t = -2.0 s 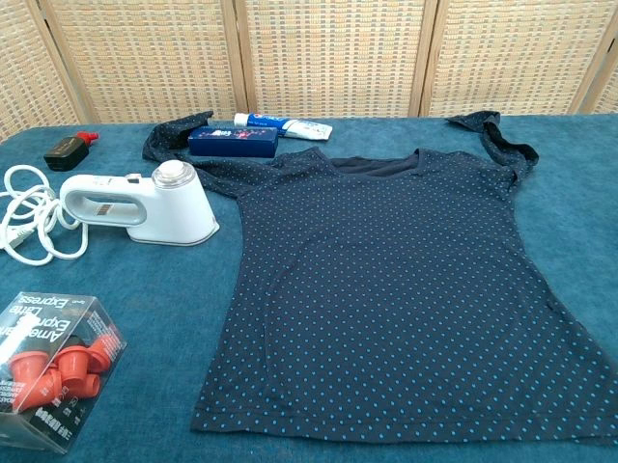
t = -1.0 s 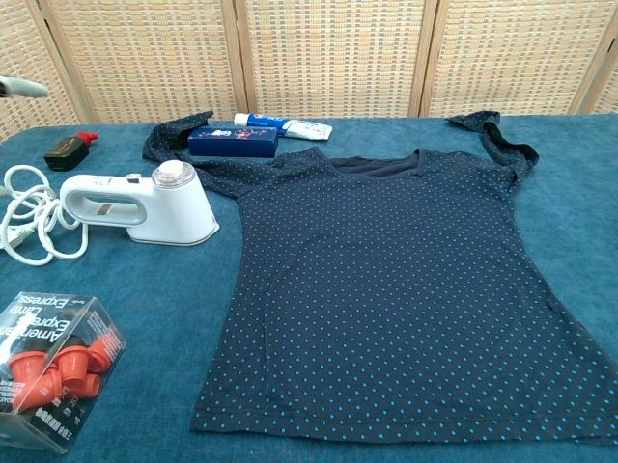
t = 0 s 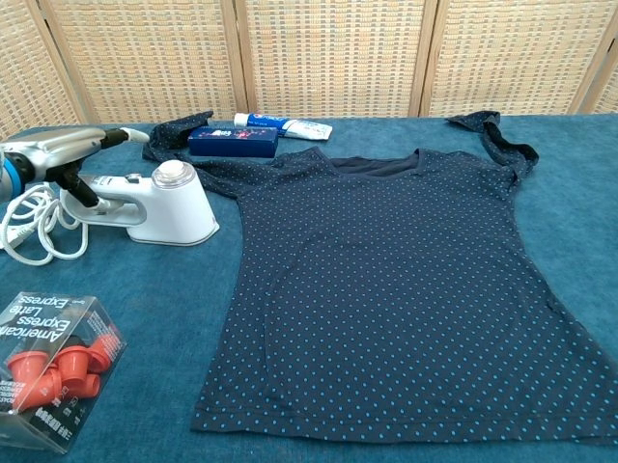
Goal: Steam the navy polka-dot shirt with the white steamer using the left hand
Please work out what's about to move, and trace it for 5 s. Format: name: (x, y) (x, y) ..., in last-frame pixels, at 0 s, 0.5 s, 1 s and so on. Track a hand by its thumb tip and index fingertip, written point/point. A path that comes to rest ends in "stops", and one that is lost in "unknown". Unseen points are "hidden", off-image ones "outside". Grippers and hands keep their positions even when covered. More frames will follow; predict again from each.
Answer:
white handheld steamer: (151, 205) (157, 202) (165, 197) (160, 190) (172, 161) (282, 172) (331, 271) (364, 315) (366, 317) (329, 274) (331, 270)
left robot hand: (123, 203)/(149, 139) (140, 203)/(172, 139) (149, 198)/(181, 151) (142, 190)/(154, 162) (151, 158)/(156, 134) (257, 157)/(275, 130) (302, 249)/(330, 225) (333, 288)/(362, 265) (339, 297)/(363, 273) (304, 259)/(326, 236) (305, 254)/(326, 231)

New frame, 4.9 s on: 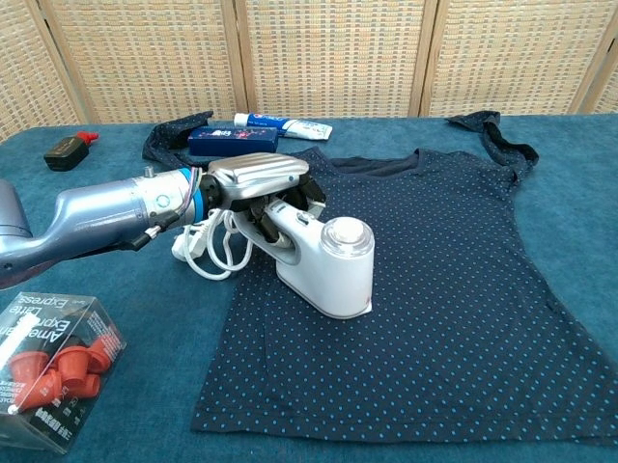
white handheld steamer: (314, 258) (377, 303) (382, 299) (310, 248) (312, 257) (343, 291) (360, 314) (298, 262) (264, 234) (304, 264) (361, 309)
left robot hand: (289, 242)/(309, 220) (352, 286)/(372, 261) (355, 281)/(377, 258) (288, 234)/(306, 213) (289, 243)/(309, 221) (316, 275)/(339, 252) (331, 295)/(357, 272) (274, 248)/(294, 226) (242, 223)/(259, 203) (279, 254)/(298, 231) (332, 291)/(355, 268)

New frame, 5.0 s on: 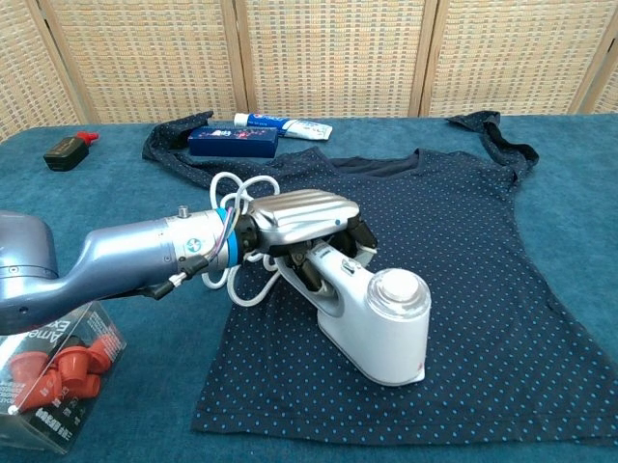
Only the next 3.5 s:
white handheld steamer: (361, 309) (353, 309) (294, 269) (200, 169) (136, 134) (148, 174) (158, 191) (162, 194)
left robot hand: (332, 291)/(355, 268) (324, 293)/(349, 269) (268, 257)/(290, 231) (178, 165)/(189, 140) (118, 134)/(121, 110) (134, 172)/(138, 151) (145, 193)/(170, 148) (134, 199)/(165, 121)

